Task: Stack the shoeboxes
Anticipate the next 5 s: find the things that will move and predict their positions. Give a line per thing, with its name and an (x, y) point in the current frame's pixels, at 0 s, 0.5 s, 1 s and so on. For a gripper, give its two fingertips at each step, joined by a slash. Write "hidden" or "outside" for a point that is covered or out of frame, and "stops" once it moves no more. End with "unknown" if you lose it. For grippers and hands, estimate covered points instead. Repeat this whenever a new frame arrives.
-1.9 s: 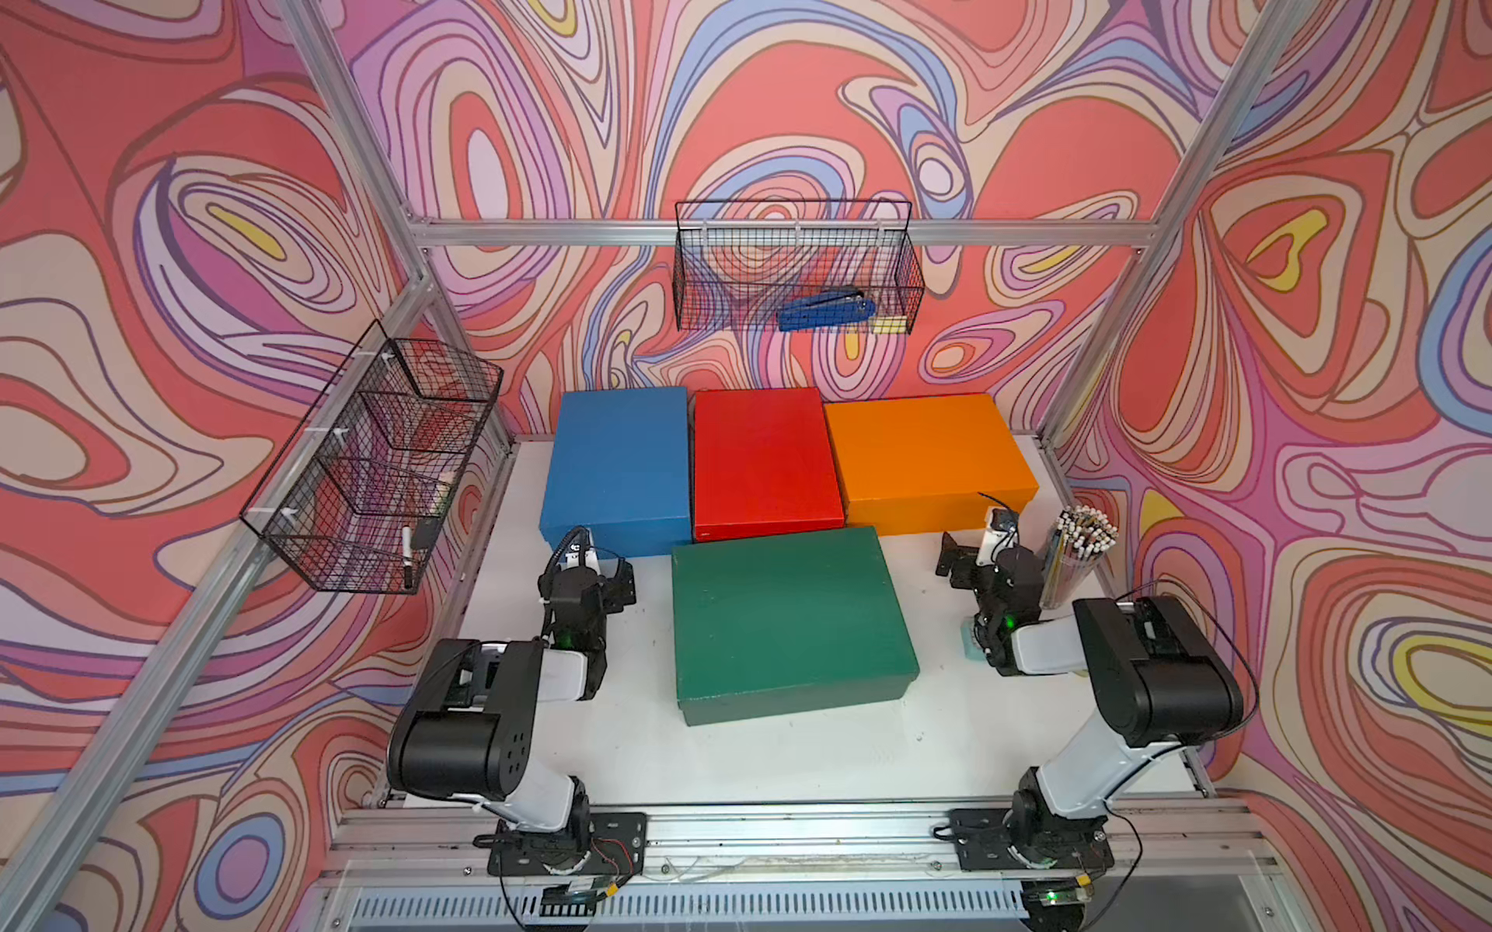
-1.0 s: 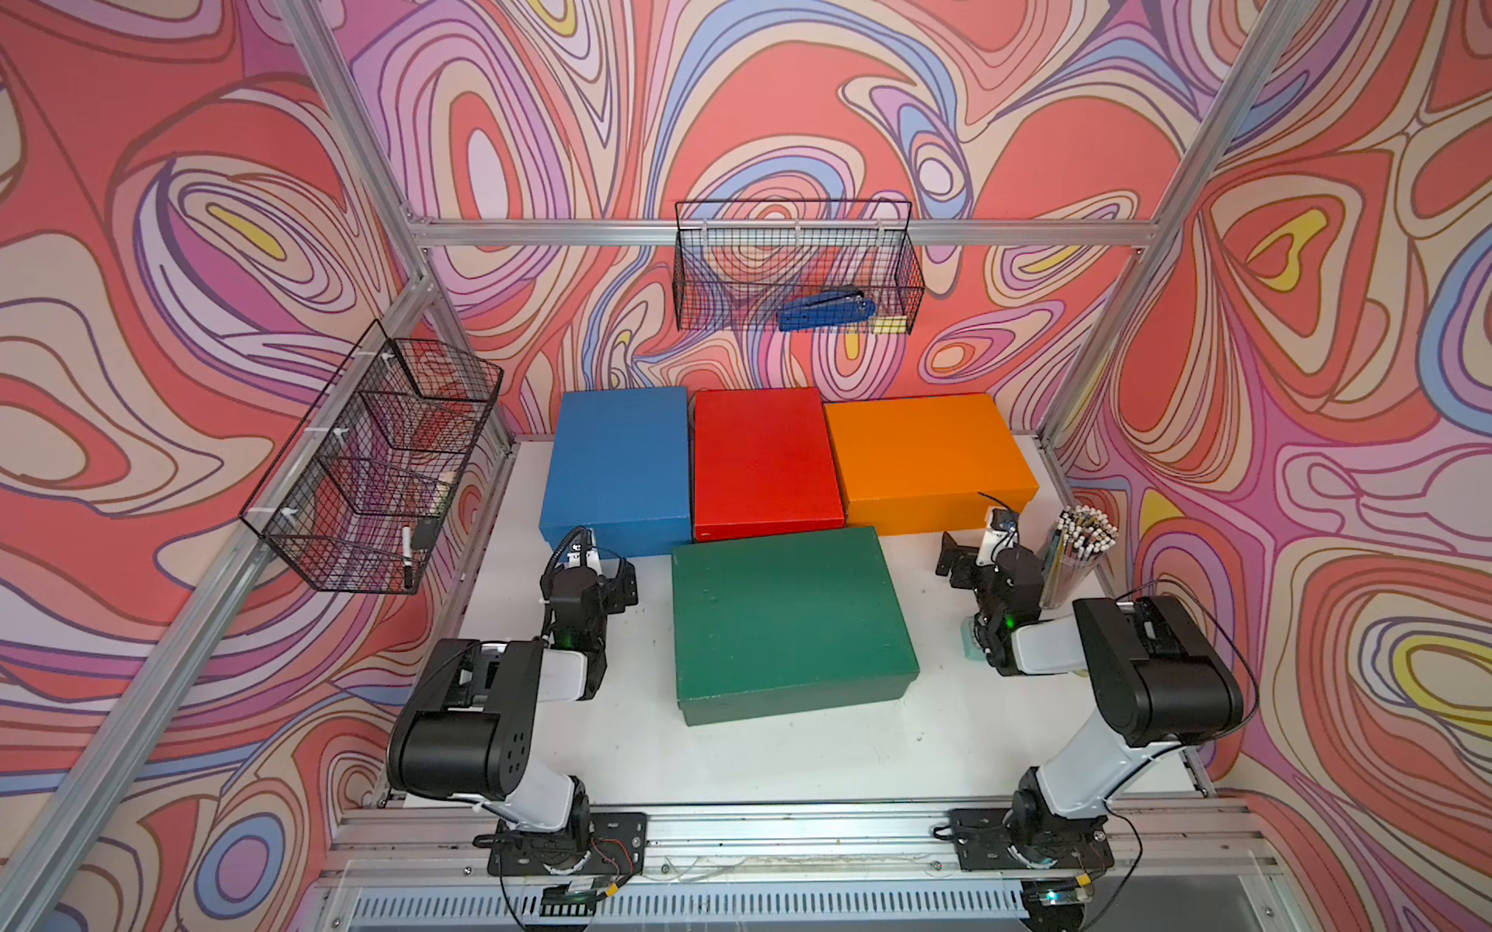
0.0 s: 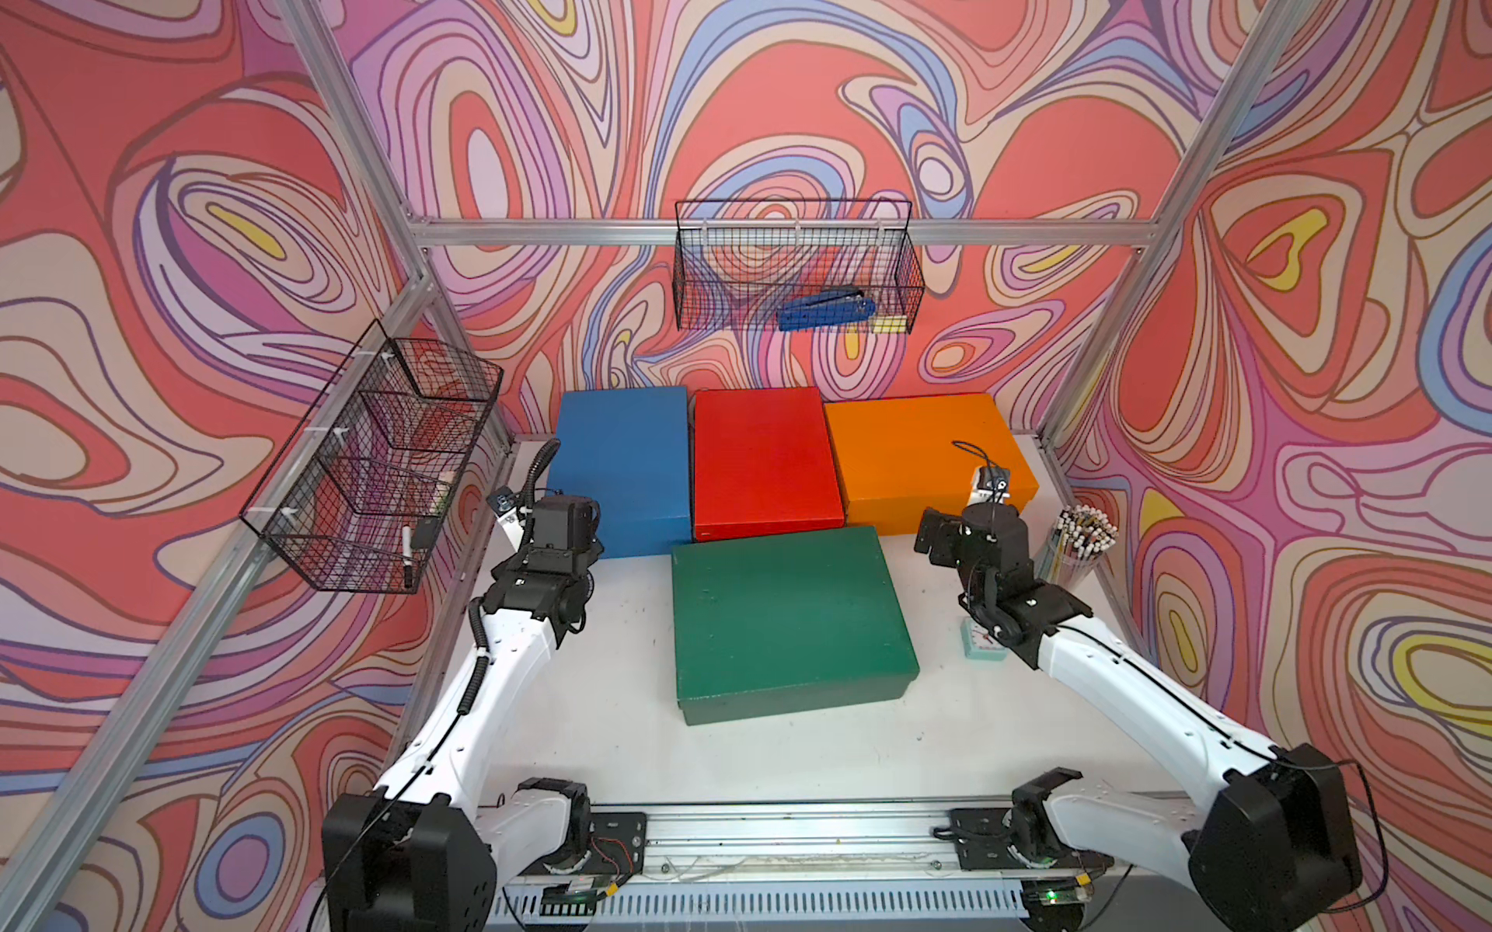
green shoebox: (790, 622) (790, 622) (790, 622) (790, 622) (790, 629) (768, 627) (746, 624) (737, 639) (739, 638) (744, 626) (735, 642)
robot's left gripper: (515, 564)/(566, 529) (585, 583)/(632, 560) (634, 648)/(681, 628) (676, 644)/(720, 625) (676, 649)/(711, 633) (666, 660)/(701, 644) (678, 641)/(713, 624) (650, 621)/(699, 600) (592, 677)/(640, 634) (641, 646)/(674, 610) (625, 654)/(661, 617)
robot's right gripper: (930, 511)/(990, 521) (872, 570)/(924, 571) (858, 598)/(907, 601) (842, 604)/(884, 614) (851, 612)/(886, 621) (852, 611)/(884, 618) (824, 584)/(854, 584) (819, 599)/(862, 600) (805, 607)/(849, 605) (799, 596)/(834, 603) (793, 604)/(826, 609)

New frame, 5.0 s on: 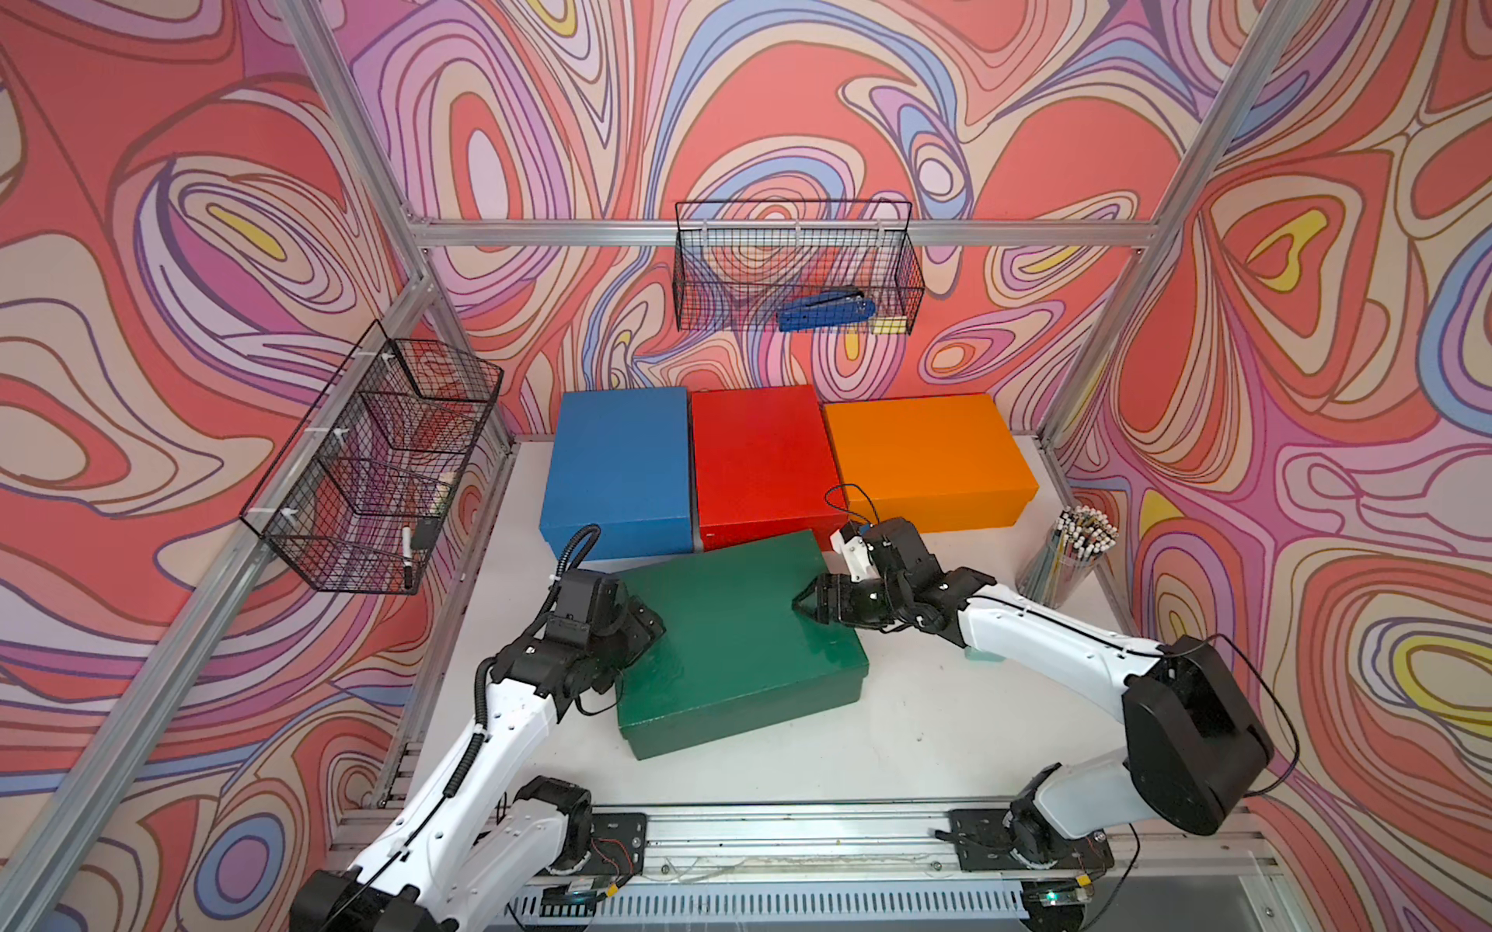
green shoebox: (734, 643) (709, 592) (714, 506) (725, 461) (739, 457) (742, 459) (739, 459) (740, 458) (749, 447) (756, 438) (762, 436)
robot's left gripper: (624, 656)/(660, 619) (594, 618)/(634, 578) (596, 516)/(640, 482) (625, 458)/(659, 424) (620, 442)/(657, 404) (601, 385)/(641, 353) (607, 364)/(613, 359) (620, 370)/(629, 362) (637, 389)/(640, 384) (653, 420)/(656, 416) (672, 435)/(675, 431)
robot's right gripper: (792, 605)/(825, 610) (775, 556)/(806, 557) (770, 476)/(797, 480) (779, 420)/(814, 430) (806, 422)/(841, 435) (851, 427)/(883, 436) (824, 509)/(824, 509) (805, 526)/(806, 526) (824, 479)/(824, 479) (823, 476)/(823, 476) (833, 467)/(833, 467)

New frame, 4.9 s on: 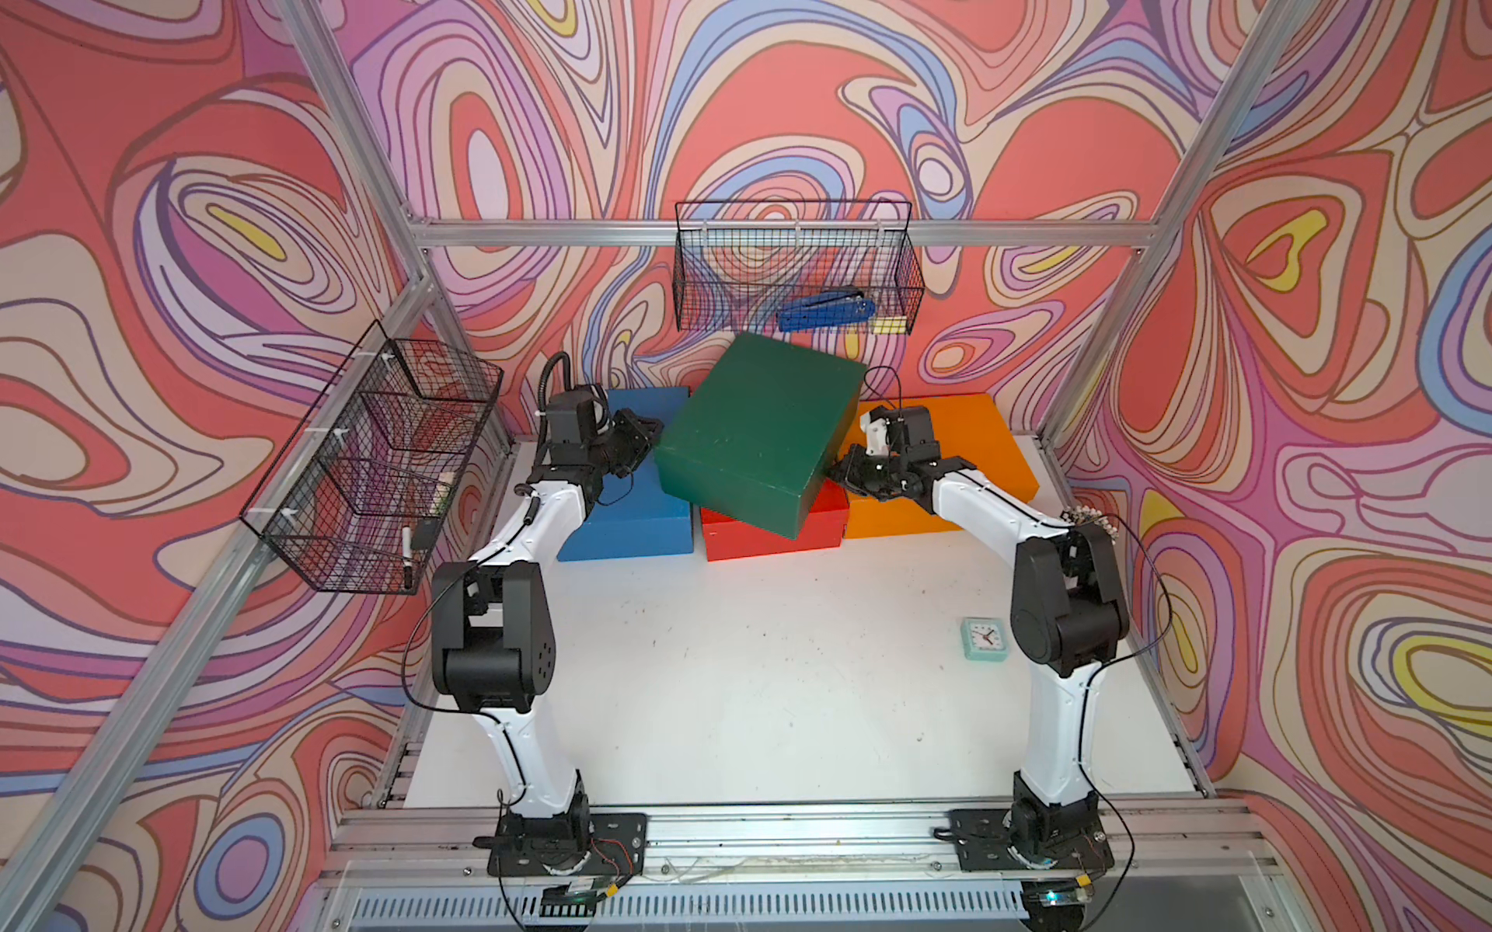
green shoebox: (762, 433) (762, 443) (768, 446) (769, 447) (769, 447) (769, 447) (771, 443) (770, 446) (766, 459) stops
red shoebox: (767, 468) (767, 468) (767, 468) (767, 468) (767, 468) (767, 468) (767, 468) (764, 474) (759, 487) (755, 506) (755, 505)
robot's left gripper: (661, 428)/(663, 424) (683, 480)/(687, 476) (686, 492)/(690, 487) (661, 502)/(665, 497) (648, 500)/(652, 495) (684, 543)/(689, 538) (692, 530)/(696, 525) (692, 531)/(696, 527) (679, 549)/(684, 545) (672, 587)/(677, 582) (660, 549)/(665, 545)
robot's right gripper: (828, 472)/(828, 472) (832, 459)/(832, 460) (842, 480)/(842, 480) (846, 484)/(847, 484) (853, 492)/(853, 492) (854, 500)/(854, 500) (847, 499)/(847, 499) (839, 495)/(839, 495) (833, 534)/(833, 534) (835, 559)/(835, 559) (830, 517)/(830, 517)

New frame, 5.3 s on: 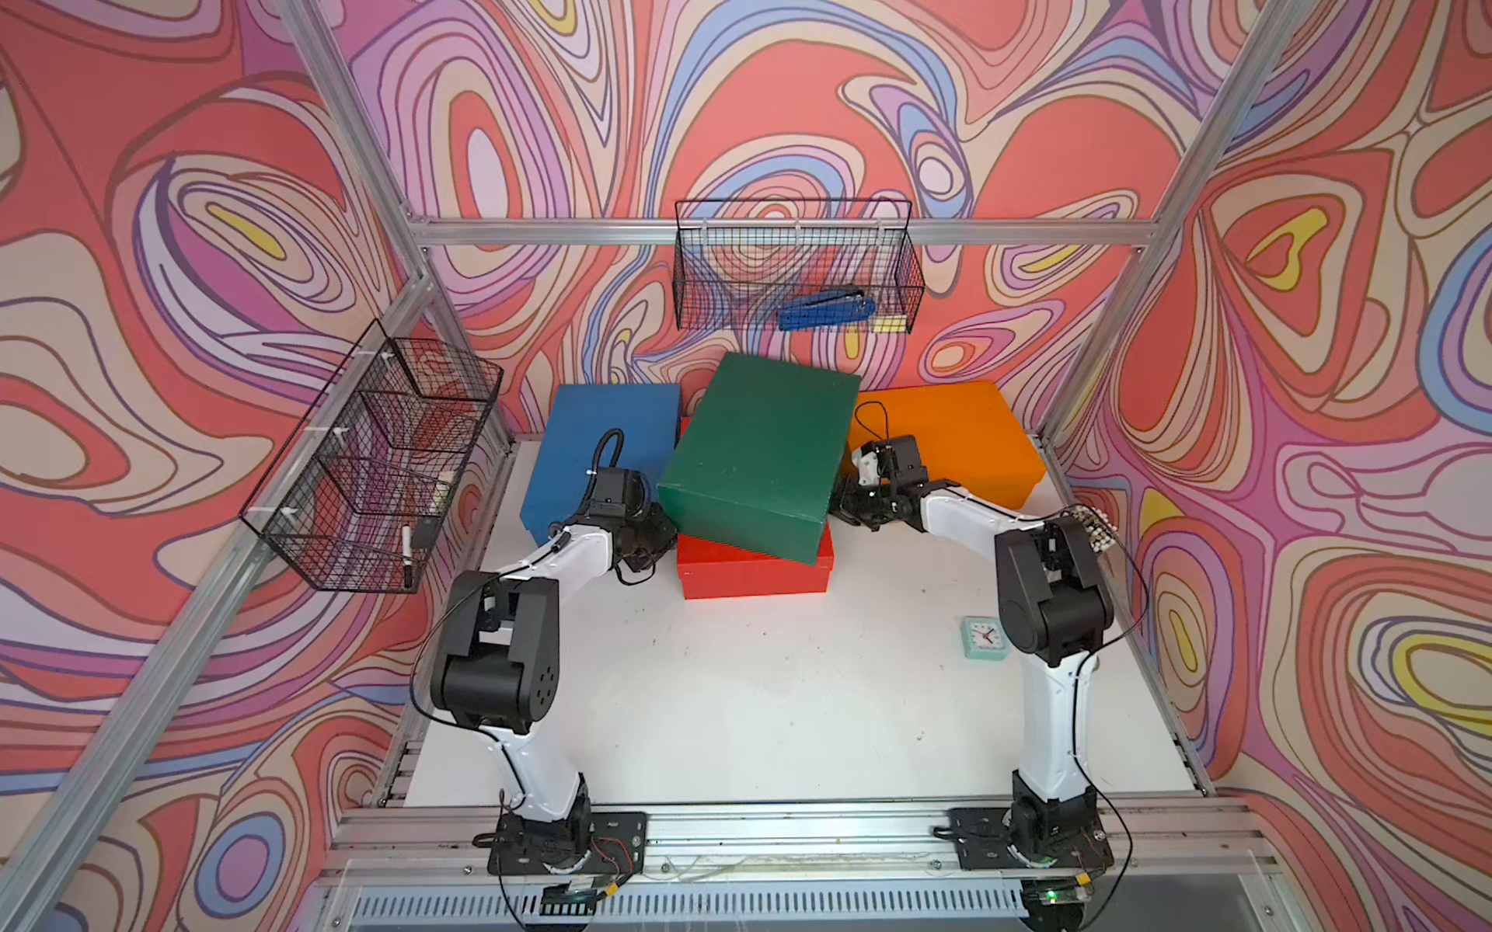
green shoebox: (760, 457) (765, 466) (767, 495) (767, 503) (765, 503) (769, 505) (767, 506) (758, 509) (731, 510) (716, 510) (716, 510)
red shoebox: (755, 503) (760, 517) (762, 547) (762, 555) (762, 555) (762, 555) (762, 555) (759, 555) (737, 557) (723, 559) (722, 559)
robot's left gripper: (673, 540)/(677, 536) (684, 564)/(688, 560) (678, 612)/(683, 608) (635, 607)/(641, 602) (649, 535)/(653, 532) (682, 549)/(688, 545) (624, 555)/(629, 551) (650, 600)/(651, 600) (588, 518)/(591, 516) (692, 490)/(701, 486) (825, 501)/(847, 501)
robot's right gripper: (822, 507)/(823, 507) (828, 516)/(828, 516) (846, 558)/(846, 558) (871, 556)/(871, 556) (853, 501)/(853, 501) (845, 489)/(845, 489) (857, 525)/(857, 526) (853, 560)/(853, 560) (812, 586)/(812, 586) (805, 593)/(805, 593) (895, 516)/(895, 516)

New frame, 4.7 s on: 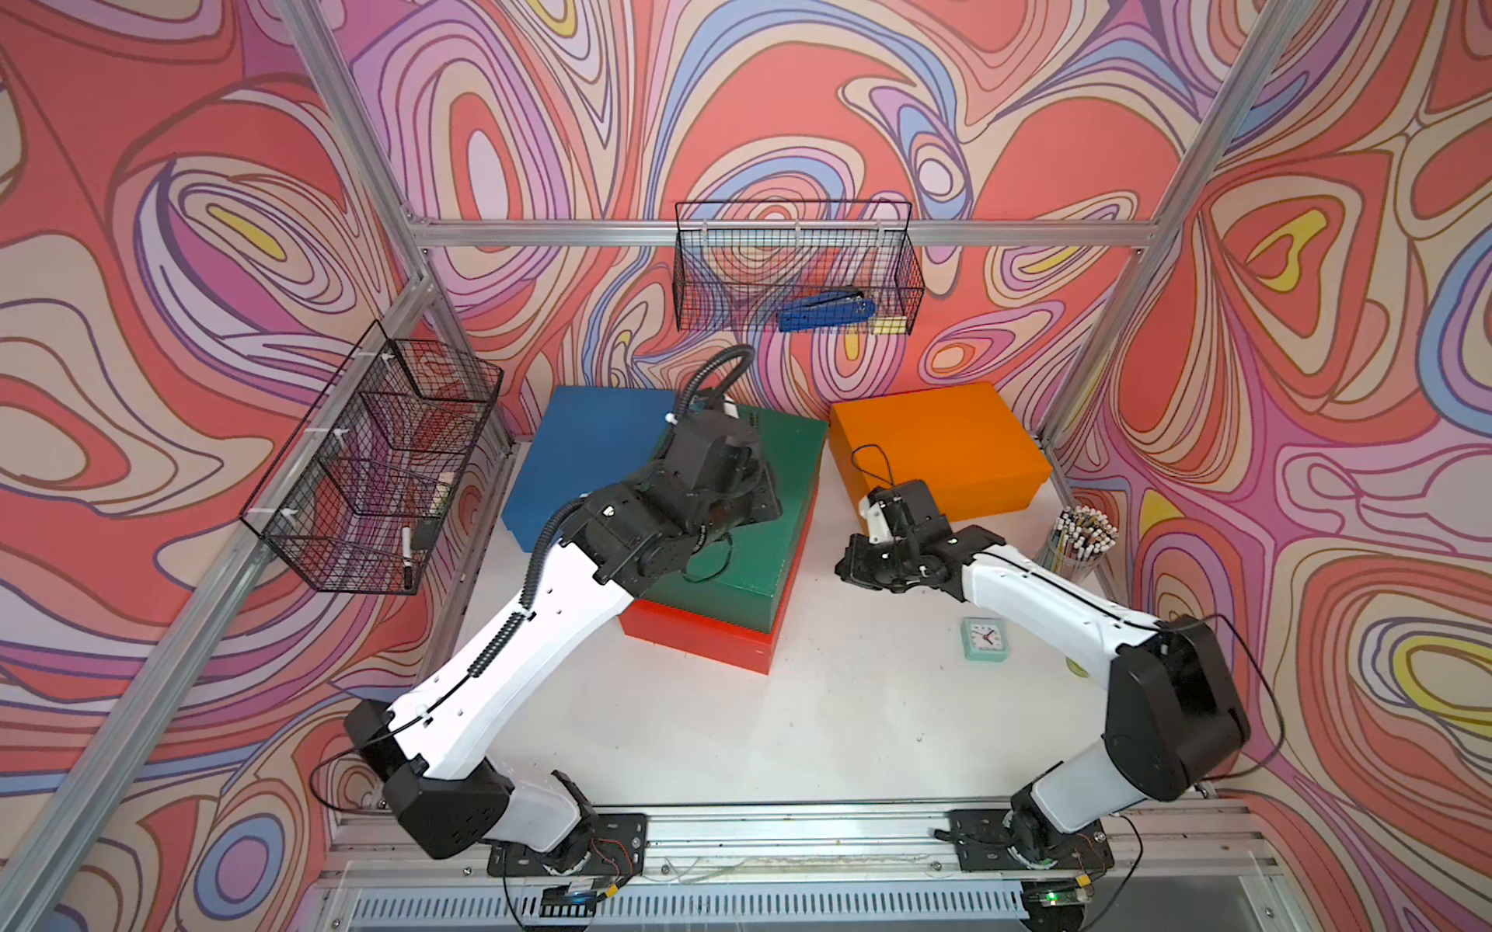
robot's left gripper: (754, 479)/(772, 474) (863, 524)/(885, 526) (876, 551)/(897, 554) (875, 546)/(896, 549) (870, 520)/(912, 525) (873, 510)/(886, 511) (854, 508)/(863, 509) (835, 504)/(881, 507) (863, 481)/(904, 486) (892, 471)/(931, 481) (870, 472)/(871, 472)
robot's right gripper: (839, 569)/(839, 569) (893, 483)/(893, 483) (886, 466)/(886, 466) (900, 489)/(900, 489) (936, 559)/(936, 559) (908, 473)/(909, 473) (899, 475)/(899, 475) (909, 522)/(909, 522) (925, 540)/(925, 540) (948, 516)/(948, 516) (912, 457)/(912, 457)

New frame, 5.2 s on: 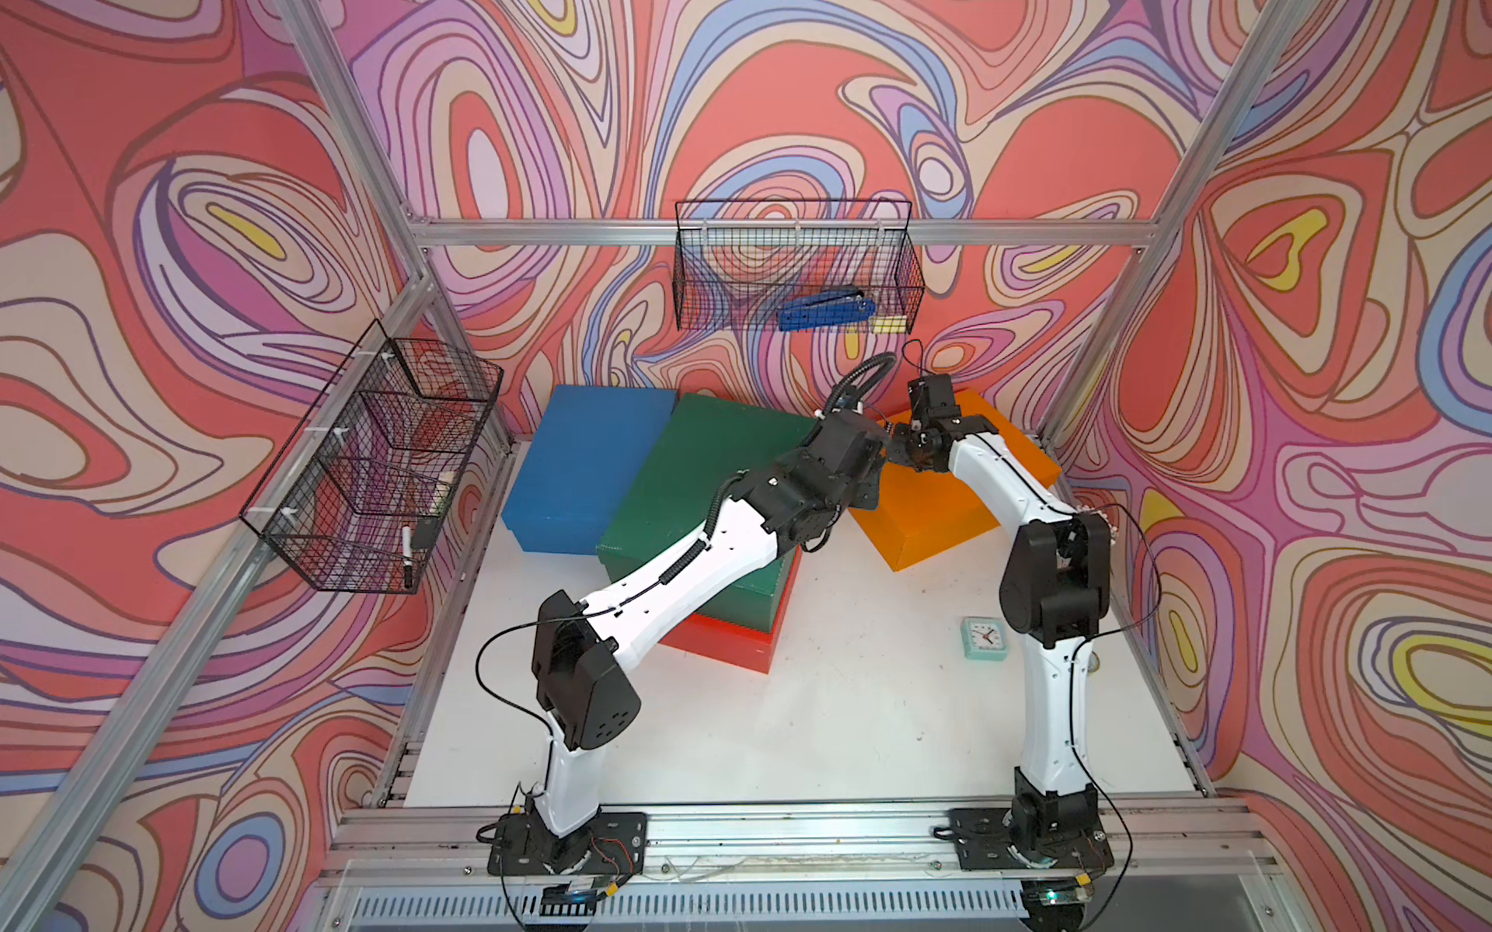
orange shoebox: (942, 478) (947, 485) (949, 487) (951, 491) (951, 492) (951, 492) (951, 492) (951, 504) (947, 527) stops
robot's left gripper: (854, 462)/(855, 462) (847, 473)/(848, 473) (830, 475)/(871, 479) (863, 472)/(910, 478) (880, 479)/(881, 479) (864, 475)/(865, 475) (853, 482)/(854, 482) (844, 481)/(853, 482) (831, 473)/(870, 477) (872, 457)/(932, 464) (916, 497)/(972, 512)
robot's right gripper: (913, 453)/(913, 453) (919, 469)/(919, 469) (920, 515)/(920, 515) (925, 523)/(925, 523) (906, 468)/(906, 468) (889, 432)/(890, 432) (881, 419)/(881, 419) (881, 440)/(881, 440) (877, 467)/(877, 467) (916, 481)/(918, 481) (945, 526)/(990, 545)

